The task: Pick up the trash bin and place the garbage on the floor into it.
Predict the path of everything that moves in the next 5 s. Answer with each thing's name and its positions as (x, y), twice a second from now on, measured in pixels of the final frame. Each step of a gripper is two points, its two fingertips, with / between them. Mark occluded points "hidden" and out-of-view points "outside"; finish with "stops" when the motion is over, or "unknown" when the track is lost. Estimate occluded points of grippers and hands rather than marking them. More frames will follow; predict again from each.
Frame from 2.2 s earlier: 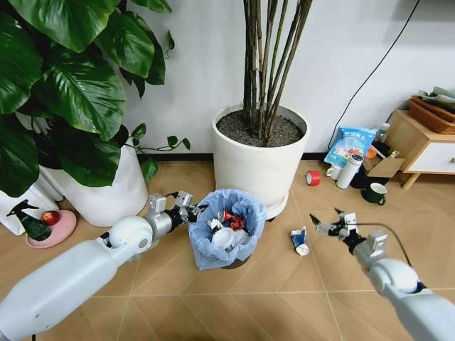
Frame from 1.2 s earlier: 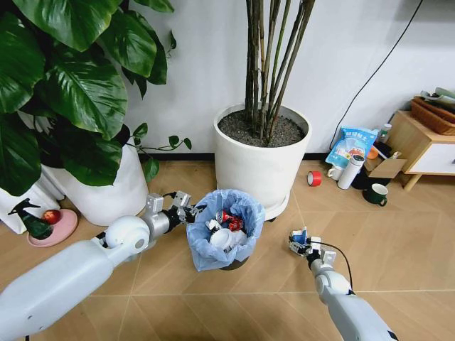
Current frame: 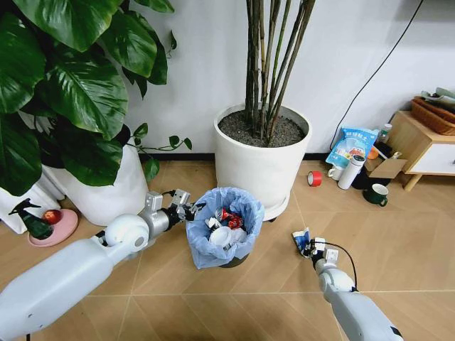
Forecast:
trash bin with blue liner: (225, 227) (224, 231) (225, 231) (225, 231) (227, 228) (224, 226) (207, 222) (167, 226) (128, 231) (112, 236) (106, 240)
crushed blue and white paper cup: (303, 242) (318, 227) (284, 212) (249, 198) (232, 206) (231, 225) (213, 220) (175, 223) (138, 226) (122, 231) (116, 233)
robot's left gripper: (203, 205)/(203, 205) (203, 208)/(203, 208) (203, 209)/(203, 209) (205, 208)/(205, 208) (207, 204)/(207, 204) (206, 203)/(206, 203) (180, 194)/(180, 194) (139, 196)/(139, 196) (99, 217)/(99, 217) (70, 230)/(71, 230) (74, 225)/(74, 225)
robot's right gripper: (307, 242)/(306, 242) (322, 225)/(322, 225) (300, 197)/(300, 197) (255, 198)/(255, 198) (235, 202)/(234, 204) (239, 195)/(235, 207) (293, 162)/(279, 176) (375, 180)/(350, 182) (414, 210)/(382, 208) (414, 231)/(383, 227) (409, 235)/(378, 231)

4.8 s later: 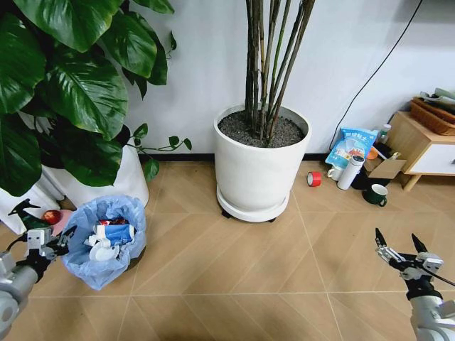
trash bin with blue liner: (105, 240) (107, 239) (109, 238) (109, 236) (107, 234) (107, 234) (108, 232) stops
crushed blue and white paper cup: (115, 234) (117, 232) (118, 231) (119, 230) (117, 229) (117, 228) (118, 226) stops
robot's left gripper: (74, 228)/(74, 228) (76, 224)/(76, 224) (79, 224)/(79, 224) (79, 224)/(79, 224) (77, 222)/(77, 222) (78, 221)/(78, 221) (77, 220)/(78, 220) (79, 218)/(79, 218) stops

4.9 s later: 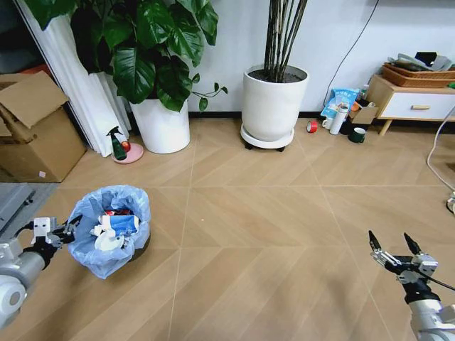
trash bin with blue liner: (109, 229) (109, 229) (108, 228) (105, 229) (104, 229) (104, 229) (104, 232) (106, 240) (115, 245) (119, 241) (117, 241)
crushed blue and white paper cup: (119, 224) (119, 223) (117, 222) (116, 222) (115, 223) (115, 223) (115, 226) (116, 233) (124, 240) stops
robot's left gripper: (80, 217)/(80, 217) (79, 216)/(79, 216) (77, 216)/(77, 216) (75, 216)/(75, 216) (73, 217)/(73, 217) (72, 217)/(73, 217) (74, 217)/(75, 217) (73, 230)/(73, 230) (89, 236)/(89, 236) (90, 230)/(96, 229) (75, 227)/(96, 224)

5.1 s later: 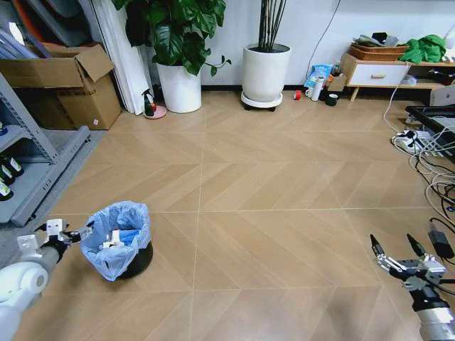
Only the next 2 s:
robot's left gripper: (69, 226)/(92, 223) (38, 214)/(70, 209) (34, 199)/(69, 196) stops
robot's right gripper: (405, 236)/(374, 237) (415, 226)/(381, 228) (430, 221)/(391, 223) stops

